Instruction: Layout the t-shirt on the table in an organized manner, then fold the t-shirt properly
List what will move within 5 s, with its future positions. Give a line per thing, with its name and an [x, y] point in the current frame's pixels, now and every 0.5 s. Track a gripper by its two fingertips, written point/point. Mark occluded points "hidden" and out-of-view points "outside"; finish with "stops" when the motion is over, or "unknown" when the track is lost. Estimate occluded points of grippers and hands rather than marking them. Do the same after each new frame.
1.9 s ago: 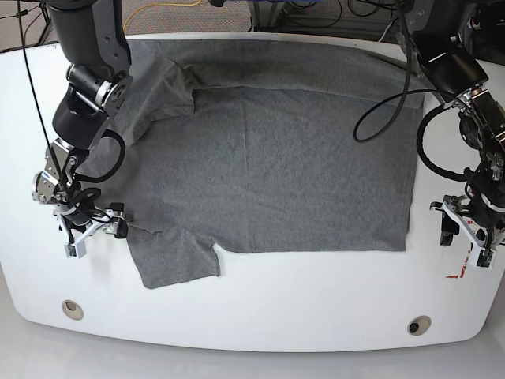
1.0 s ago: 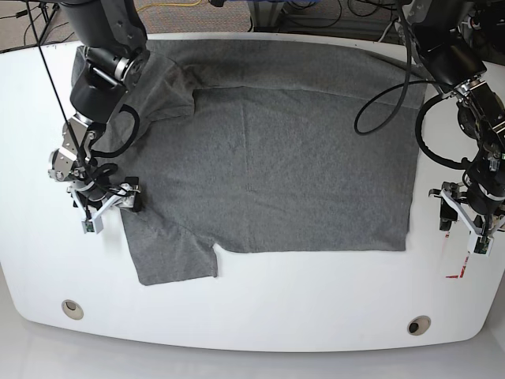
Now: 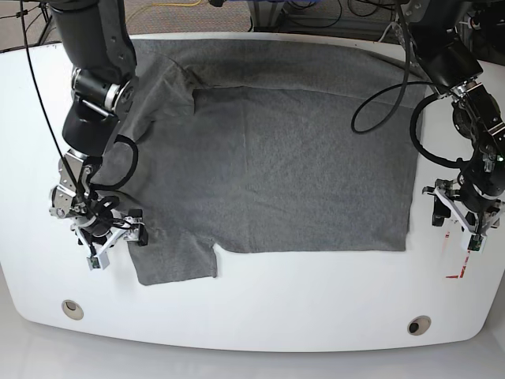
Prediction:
grey t-shirt: [254, 149] [254, 149] [255, 149] [255, 148] [255, 148] [255, 148] [256, 152] [259, 157] [261, 162] [262, 158] [261, 152]
robot's left gripper: [461, 232]/[437, 228] [461, 232]/[437, 227] [462, 232]/[437, 228] [455, 235]/[434, 238] [431, 235]/[411, 241] [413, 235]/[391, 244] [391, 239]/[389, 239] [403, 254]/[402, 254] [413, 267]/[412, 267] [418, 259]/[417, 259] [410, 243]/[410, 243]
robot's right gripper: [143, 244]/[115, 244] [147, 235]/[121, 233] [155, 234]/[143, 233] [148, 232]/[146, 231] [149, 232]/[148, 231] [149, 231]/[148, 231] [149, 232]/[148, 231] [140, 237]/[138, 237] [151, 254]/[149, 255] [147, 252]/[145, 253] [132, 232]/[130, 234]

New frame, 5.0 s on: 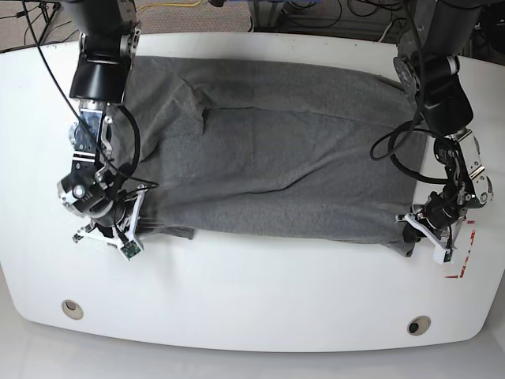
grey t-shirt: [261, 152] [258, 136] [257, 125] [257, 120] [261, 115] [264, 114] [264, 114] [264, 114] [258, 122] [245, 139] [235, 153]
robot's left gripper: [410, 243]/[410, 243] [419, 217]/[418, 217] [430, 193]/[429, 192] [444, 168]/[443, 168] [453, 146]/[452, 146] [474, 162]/[452, 153] [478, 186]/[454, 178] [440, 148]/[425, 143] [427, 146]/[419, 143] [404, 172]/[396, 169] [401, 177]/[394, 174]
robot's right gripper: [132, 232]/[130, 234] [131, 201]/[129, 202] [134, 175]/[132, 176] [126, 157]/[124, 159] [136, 125]/[123, 134] [121, 128]/[96, 138] [114, 155]/[92, 160] [142, 139]/[135, 140] [133, 130]/[132, 130] [108, 158]/[106, 158] [90, 182]/[88, 182]

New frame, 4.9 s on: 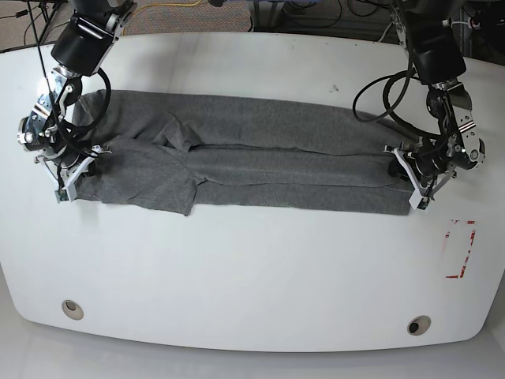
robot's left gripper: [400, 178]/[392, 175] [417, 189]/[399, 182] [421, 195]/[402, 187] [421, 194]/[402, 186] [421, 194]/[402, 186] [421, 194]/[402, 186] [419, 190]/[400, 182] [419, 190]/[400, 182] [420, 191]/[401, 182] [422, 195]/[403, 187] [443, 199]/[419, 195]
robot's right gripper: [91, 175]/[89, 175] [112, 203]/[78, 206] [134, 195]/[100, 195] [133, 193]/[109, 193] [135, 196]/[133, 196] [132, 194]/[130, 194] [123, 178]/[122, 178] [122, 156]/[121, 156] [126, 140]/[106, 146] [123, 164]/[94, 171] [140, 158]/[138, 158]

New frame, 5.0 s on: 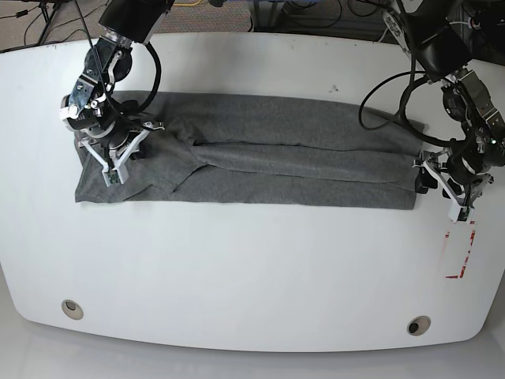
grey t-shirt: [241, 149] [241, 149] [241, 149] [241, 149] [243, 151] [249, 159] [237, 158] [226, 158] [220, 158] stops
robot's left gripper: [443, 199]/[419, 195] [443, 180]/[419, 181] [430, 169]/[408, 171] [391, 172]/[389, 172] [409, 184]/[406, 184] [380, 214]/[378, 212] [329, 214]/[326, 212] [294, 204]/[291, 202] [278, 194]/[266, 186] [260, 214]/[242, 201] [321, 203]/[303, 192]

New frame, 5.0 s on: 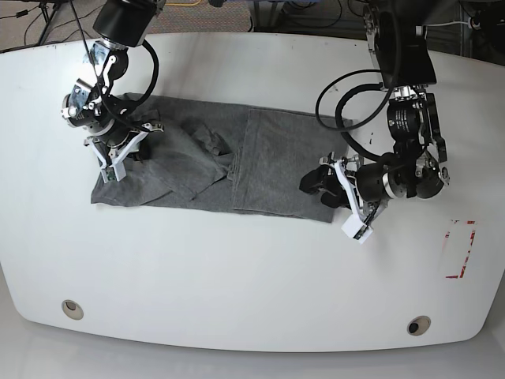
grey t-shirt: [219, 159] [219, 159] [221, 159] [225, 158] [226, 158] [226, 159] [228, 159] [229, 162] [230, 165] [231, 167] [237, 166]
robot's left gripper: [321, 203]/[303, 192] [299, 189]/[297, 188] [304, 181]/[303, 181] [313, 180]/[312, 179] [314, 180]/[313, 179] [314, 180]/[313, 179] [314, 179]/[313, 179] [313, 178]/[311, 178] [291, 175]/[290, 175] [266, 170]/[265, 170] [265, 171]/[264, 170]
robot's right gripper: [146, 155]/[144, 155] [143, 155]/[141, 155] [123, 173]/[117, 174] [107, 160]/[81, 154] [111, 159]/[94, 149] [137, 168]/[121, 160] [149, 163]/[147, 162] [141, 175]/[139, 175] [164, 187]/[162, 188] [205, 201]/[203, 202] [211, 198]/[209, 199]

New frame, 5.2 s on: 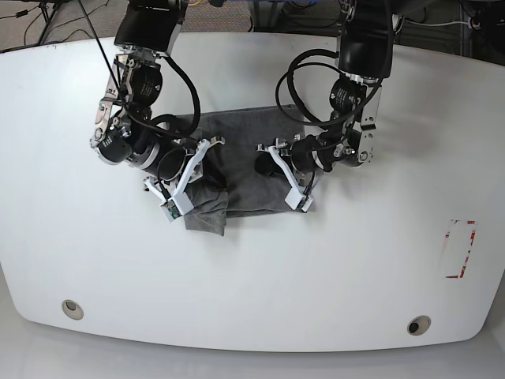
grey t-shirt: [240, 166] [244, 165] [245, 164] [249, 163] [265, 171] stops
robot's left gripper: [265, 171]/[263, 170] [265, 171]/[264, 171] [266, 172]/[261, 170] [267, 173]/[260, 171] [293, 189]/[273, 185] [322, 208]/[304, 204] [453, 238]/[434, 237] [463, 219]/[444, 219] [457, 208]/[439, 208] [454, 195]/[435, 195] [452, 189]/[434, 188]
robot's right gripper: [221, 190]/[219, 191] [237, 186]/[235, 187] [274, 173]/[251, 189] [271, 172]/[244, 192] [242, 176]/[215, 193] [241, 174]/[214, 190] [248, 186]/[223, 200] [283, 189]/[260, 207] [312, 173]/[291, 197] [331, 184]/[313, 210] [339, 183]/[325, 204]

